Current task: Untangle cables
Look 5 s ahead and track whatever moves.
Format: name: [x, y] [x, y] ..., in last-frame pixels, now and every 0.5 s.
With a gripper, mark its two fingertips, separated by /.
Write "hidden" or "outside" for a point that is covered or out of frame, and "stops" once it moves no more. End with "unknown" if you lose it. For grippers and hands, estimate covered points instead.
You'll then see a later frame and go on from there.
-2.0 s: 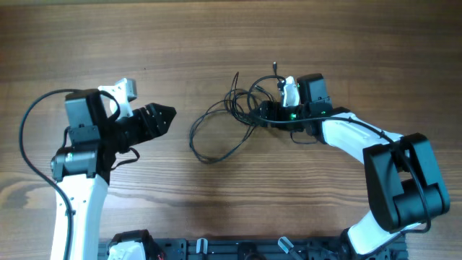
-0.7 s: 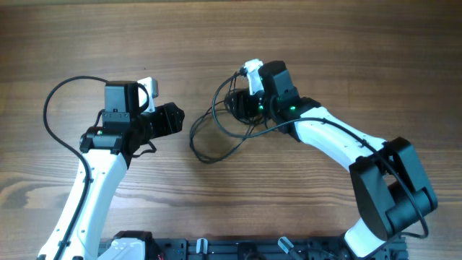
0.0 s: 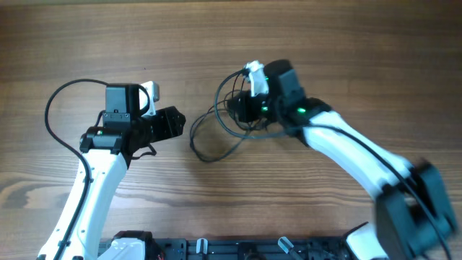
black cable with silver USB plug: [249, 105] [257, 99] [264, 93] [300, 100] [356, 117] [402, 127] [348, 121] [265, 115] [240, 129] [235, 150] [235, 153]
black cable: [224, 126] [210, 121] [197, 116] [181, 123] [165, 137] [150, 149] [173, 146] [208, 142] [215, 143] stops
black cable: [227, 124] [213, 121] [199, 118] [185, 126] [170, 140] [158, 152] [180, 149] [215, 143] [221, 144] [220, 147] [218, 148]
robot's left gripper: [163, 124]/[184, 119] [213, 129]/[231, 132] [191, 130]/[191, 130] [96, 144]/[96, 144] [76, 154]/[76, 154] [64, 163]/[64, 163] [70, 154]/[71, 152] [177, 121]/[192, 125] [194, 126]/[212, 136] [121, 149]/[154, 132] [135, 129]/[166, 117]
robot's right gripper: [229, 103]/[229, 103] [243, 88]/[244, 88] [276, 71]/[276, 71] [383, 76]/[383, 76] [455, 98]/[455, 99] outside [416, 100]/[416, 100] [276, 81]/[268, 61] [279, 70]/[272, 73] [241, 95]/[239, 104] [204, 154]/[227, 148]

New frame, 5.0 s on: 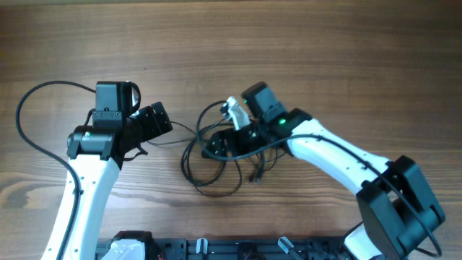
black cable with silver USB plug: [235, 153] [235, 153] [238, 150] [238, 148] [232, 150] [242, 113] [249, 83] [248, 82] [243, 74] [243, 69] [245, 72]
black cable: [213, 144] [213, 144] [213, 143] [211, 136] [209, 123] [227, 134] [242, 143] [241, 141] [239, 126] [249, 99] [256, 107]
black cable: [218, 148] [218, 148] [218, 146] [217, 139] [215, 126] [232, 136] [245, 143] [244, 141] [243, 127] [251, 101] [258, 108]
robot's left gripper: [135, 129]/[166, 117] [119, 127]/[151, 115] [117, 133]/[151, 121] [117, 135]/[151, 123] [117, 136]/[152, 123] [137, 135]/[171, 127] [168, 138]/[197, 141] stops
robot's right gripper: [204, 154]/[227, 148] [208, 166]/[230, 162] [196, 178]/[214, 177] [194, 151]/[200, 151] [222, 115]/[222, 115] [285, 77]/[285, 77] [285, 131]/[298, 128] [265, 136]/[275, 132] [263, 128]/[263, 128] [277, 41]/[278, 41] [279, 84]/[302, 77]

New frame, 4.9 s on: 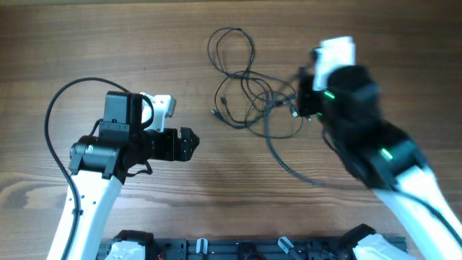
black cable with silver USB plug: [245, 72] [245, 72] [245, 72] [245, 72] [245, 72] [245, 72] [245, 72] [245, 72] [253, 81] [266, 84] [300, 67]
black cable: [256, 107] [256, 107] [256, 107] [256, 108] [257, 108] [258, 106] [258, 105] [258, 106] [252, 116] [248, 126] [263, 122]
black cable: [258, 108] [258, 108] [258, 108] [258, 109] [259, 109] [260, 108] [261, 106] [261, 107] [255, 120] [252, 131] [267, 127]
robot's left gripper: [167, 137]/[198, 141] [165, 133]/[196, 136] [159, 125]/[191, 126] [130, 129]/[163, 119] [129, 129]/[163, 119] [129, 128]/[163, 117] [129, 128]/[163, 117] [129, 130]/[164, 119] [170, 127]/[199, 123] [219, 112]/[245, 123] [244, 134]/[267, 144]
robot's right gripper: [300, 70]/[320, 66] [239, 110]/[253, 103] [244, 131]/[257, 118] [236, 140]/[247, 128] [207, 121]/[219, 111] [205, 116]/[219, 108] [213, 108]/[228, 105] [224, 115]/[224, 115] [247, 71]/[247, 70] [275, 76]/[275, 76] [322, 32]/[323, 32]

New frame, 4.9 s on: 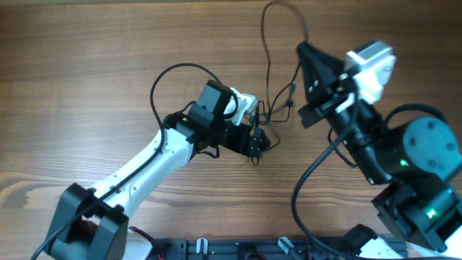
black cable with silver USB plug: [283, 61] [368, 90] [311, 87] [295, 77] [290, 69] [304, 66] [310, 73] [253, 106] [253, 141] [252, 149] [248, 150]
black cable: [260, 126] [278, 107] [278, 141] [278, 148] [279, 148] [241, 137] [187, 122] [177, 126] [183, 138] [199, 152] [194, 152]
black cable: [261, 130] [289, 116] [284, 146] [282, 152] [283, 151] [246, 139] [191, 127] [178, 136] [190, 144] [206, 158] [201, 157]
robot's left gripper: [245, 133]/[269, 144] [211, 124]/[237, 126] [219, 126]/[243, 130] [267, 144]/[282, 165] [300, 129]/[317, 151] [260, 121]/[260, 121] [160, 99]/[172, 94] [171, 111]/[181, 106] [158, 171]/[179, 158] [170, 177]/[195, 174] [188, 187]/[215, 189]
robot's right gripper: [300, 46]/[300, 46] outside [318, 26]/[319, 26] [322, 20]/[322, 20] [322, 29]/[322, 28] [386, 11]/[387, 10] outside [271, 59]/[275, 56] [238, 135]/[243, 121] [233, 136]/[239, 121] [228, 140]/[233, 126]

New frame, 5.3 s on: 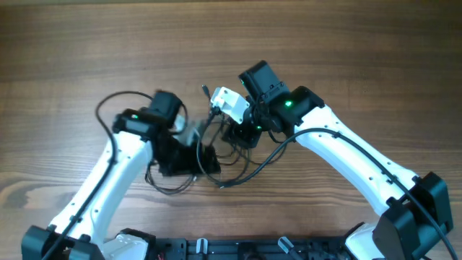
black cable with silver USB plug: [245, 150] [242, 155] [251, 137] [251, 83] [326, 103] [368, 97] [358, 82] [333, 71] [299, 63] [291, 66] [290, 71]
black cable: [195, 152] [188, 155] [186, 152] [205, 153] [226, 155] [245, 157] [238, 148] [230, 143] [222, 141] [219, 141] [218, 141]
black cable: [201, 157] [193, 159] [192, 157] [210, 162] [233, 161] [251, 162] [242, 153] [233, 146] [225, 141] stops
robot's left gripper: [194, 178]/[221, 177] [105, 144]/[125, 122] [101, 148]/[123, 124] [155, 144]/[177, 135] [202, 141]/[230, 149] [227, 142]/[251, 157] [258, 139]/[277, 156] [139, 124]/[158, 111] [198, 131]/[213, 134] [232, 123]/[247, 140] [292, 128]/[301, 156]
robot's right gripper: [224, 139]/[231, 122] [188, 150]/[193, 137] [182, 164]/[183, 164] [263, 32]/[264, 32] outside outside outside outside outside [307, 3]/[308, 3] [299, 29]/[299, 28]

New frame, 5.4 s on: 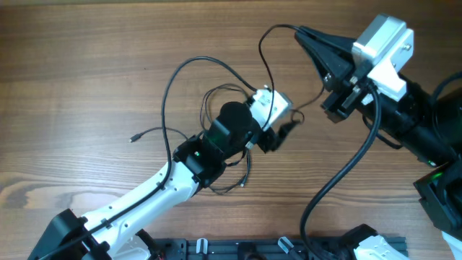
black cable with silver USB plug: [289, 76] [254, 78] [219, 81] [189, 83] [292, 81] [395, 79] [434, 100] hidden hidden hidden [459, 142]
robot's left gripper: [279, 100]/[298, 120] [220, 95]/[220, 95] [189, 80]/[189, 80] [158, 79]/[158, 79] [165, 82]/[165, 82] [143, 96]/[183, 110] [183, 119]/[208, 127] [189, 121]/[213, 128] [184, 121]/[211, 126] [135, 116]/[169, 105] [133, 118]/[167, 106]
robot's right gripper: [297, 34]/[297, 33] [381, 23]/[387, 22] [267, 74]/[304, 46] [211, 112]/[219, 68] [190, 81]/[191, 80] outside outside outside [407, 66]/[422, 93] [243, 137]/[265, 120] [247, 153]/[260, 148]

